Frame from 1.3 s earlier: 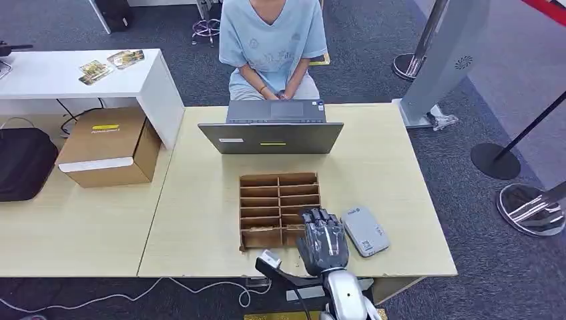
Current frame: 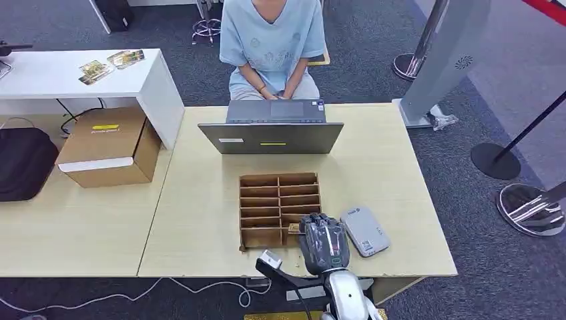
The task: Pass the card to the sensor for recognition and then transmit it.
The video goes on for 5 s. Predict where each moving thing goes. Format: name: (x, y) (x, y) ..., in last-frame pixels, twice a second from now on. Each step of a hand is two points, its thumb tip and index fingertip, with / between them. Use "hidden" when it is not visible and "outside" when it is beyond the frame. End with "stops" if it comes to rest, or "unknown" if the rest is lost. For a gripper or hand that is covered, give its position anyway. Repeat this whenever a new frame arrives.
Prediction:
yellow picture card: (300, 229) (299, 226) (299, 224) (298, 217) (305, 213) (310, 200) (314, 186) (306, 164) (298, 139) (286, 112) (274, 89)
robot hand: (302, 233)/(303, 223) (301, 231)/(302, 222) (301, 228)/(302, 220) (302, 222)/(303, 213) (307, 220)/(309, 212) (311, 209)/(313, 201) (315, 196)/(317, 188) (307, 178)/(309, 169) (299, 152)/(300, 143) (287, 123)/(287, 114) (275, 94)/(274, 86)
human hand on the left: (278, 96)/(277, 103) (278, 96)/(277, 103) (278, 96)/(277, 103) (278, 96)/(277, 103) (278, 96)/(277, 103) (278, 96)/(277, 103) (278, 96)/(278, 103) (281, 92)/(279, 99) (280, 75)/(282, 84) (271, 62)/(279, 75) (259, 60)/(270, 80)

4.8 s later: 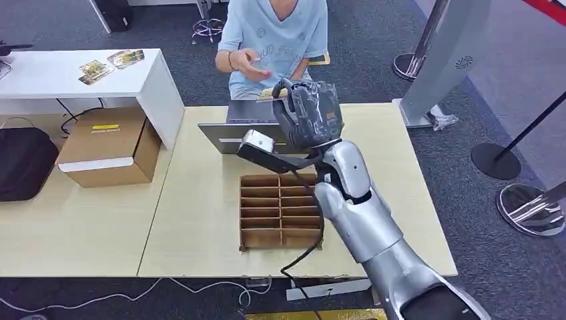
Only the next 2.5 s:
yellow picture card: (275, 95) (273, 80) (267, 75) (263, 76) (272, 72) hidden
robot hand: (277, 102)/(275, 94) (273, 83)/(272, 74) (265, 79)/(262, 71) (268, 85)/(263, 62) (277, 88)/(272, 37) (304, 87)/(307, 14)
human hand on the left: (259, 58)/(271, 74) (260, 63)/(268, 88) (258, 71)/(264, 80) (259, 71)/(264, 80) (270, 70)/(273, 79) (280, 81)/(282, 92)

